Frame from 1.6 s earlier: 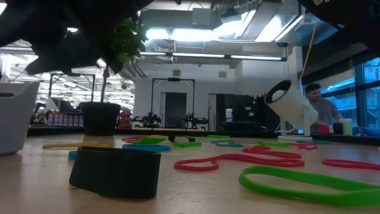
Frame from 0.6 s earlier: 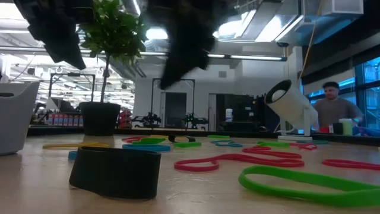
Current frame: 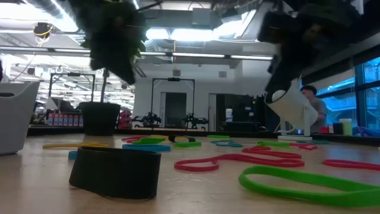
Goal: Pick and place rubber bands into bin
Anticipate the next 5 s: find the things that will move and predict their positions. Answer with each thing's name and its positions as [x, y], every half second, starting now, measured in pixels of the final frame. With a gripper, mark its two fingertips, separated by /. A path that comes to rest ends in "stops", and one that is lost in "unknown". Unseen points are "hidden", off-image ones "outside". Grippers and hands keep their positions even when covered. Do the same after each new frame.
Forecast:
red rubber band: [135, 139] [135, 139] [135, 139] [134, 139] [132, 138] [127, 129] [98, 86] [29, 49] hidden hidden hidden
robot's left gripper: [135, 84]/[135, 84] [168, 91]/[168, 91] [167, 97]/[167, 97] [153, 129]/[157, 130] [141, 146]/[147, 147] [134, 129]/[134, 129] [103, 56]/[103, 56] outside outside outside [3, 62]/[16, 63]
robot's right gripper: [268, 94]/[268, 95] [296, 111]/[296, 111] [297, 110]/[296, 111] [298, 110]/[298, 110] [298, 110]/[297, 110] [289, 101]/[288, 102] [281, 96]/[281, 96] [273, 90]/[273, 91] stops

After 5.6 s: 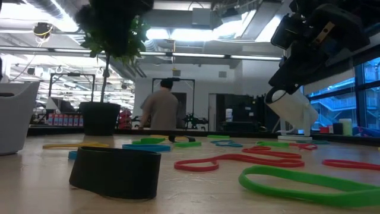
robot's left gripper: [120, 57]/[123, 56] [157, 72]/[157, 72] [175, 93]/[176, 93] [182, 105]/[187, 105] [175, 138]/[181, 138] [170, 128]/[170, 128] [166, 84]/[166, 84] [168, 123]/[176, 123] [164, 142]/[169, 142] [166, 130]/[166, 130] [165, 112]/[165, 112]
robot's right gripper: [270, 86]/[270, 87] [267, 82]/[267, 83] [251, 80]/[251, 80] [250, 81]/[250, 82] [251, 82]/[251, 83] [253, 85]/[253, 86] stops

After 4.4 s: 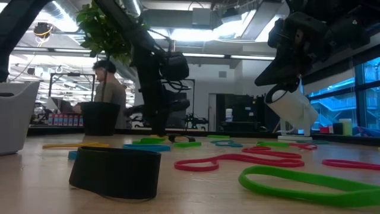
yellow rubber band: [168, 137] [168, 137] [168, 137] [168, 137] [166, 132] [156, 110] [76, 70] hidden hidden hidden hidden
robot's left gripper: [164, 137]/[164, 137] [163, 111]/[163, 111] [159, 126]/[166, 126] [156, 141]/[166, 142] [156, 139]/[156, 139] [154, 97]/[154, 97] [94, 49]/[94, 49] outside outside outside outside

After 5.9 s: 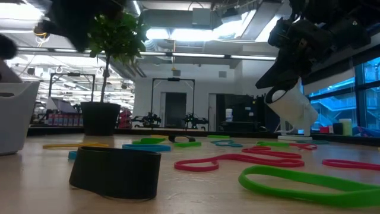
blue rubber band: [226, 143] [226, 143] [226, 143] [226, 143] [228, 139] [231, 132] [234, 125] [203, 79] [181, 63] [183, 64] [175, 56]
robot's left gripper: [83, 53]/[83, 53] [147, 68]/[147, 68] [147, 104]/[147, 104] [145, 105]/[145, 105] [147, 104]/[147, 104] [154, 98]/[154, 98] [178, 78]/[178, 75] [201, 36]/[201, 27] [196, 48]/[196, 40] [194, 48]/[195, 46] [186, 53]/[186, 53]
robot's right gripper: [256, 89]/[256, 89] [253, 85]/[253, 85] [256, 90]/[256, 90] [243, 121]/[244, 121] [225, 138]/[233, 138] [233, 150]/[236, 149] [231, 102]/[232, 102] [187, 45]/[187, 45] [188, 38]/[188, 38] [189, 35]/[189, 35] [209, 51]/[212, 54]

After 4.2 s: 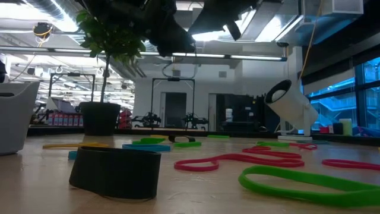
blue rubber band: [179, 64] [186, 64] [163, 48] [86, 25] [21, 37] hidden hidden hidden hidden hidden hidden
robot's left gripper: [195, 49]/[195, 42] [194, 47]/[194, 47] [178, 39]/[178, 39] outside outside outside outside outside [27, 44]/[36, 33] [108, 41]/[108, 41] [116, 78]/[116, 78]
robot's right gripper: [188, 35]/[188, 35] [192, 41]/[193, 42] [229, 62]/[232, 64] [241, 99]/[242, 101] [244, 103]/[245, 104] [244, 103]/[245, 104] [244, 103]/[245, 105] [244, 103]/[244, 104] [242, 102]/[243, 104] [218, 82]/[222, 87] [238, 86]/[239, 86]

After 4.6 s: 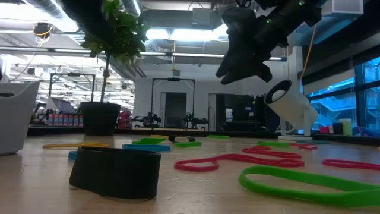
red rubber band: [271, 152] [271, 152] [271, 152] [271, 152] [271, 152] [261, 141] [206, 79] [150, 9] [146, 10] [139, 18] [134, 37]
robot's left gripper: [115, 46]/[115, 46] [113, 77]/[113, 77] [113, 58]/[113, 58] [115, 55]/[115, 55] [117, 55]/[117, 55] [115, 53]/[115, 53] [132, 32]/[127, 22] outside outside outside outside
robot's right gripper: [216, 80]/[221, 86] [255, 86]/[256, 87] [329, 94]/[332, 96] [294, 103]/[294, 104] [284, 156]/[281, 152] [286, 161]/[286, 161] [184, 45]/[184, 45] outside outside outside outside

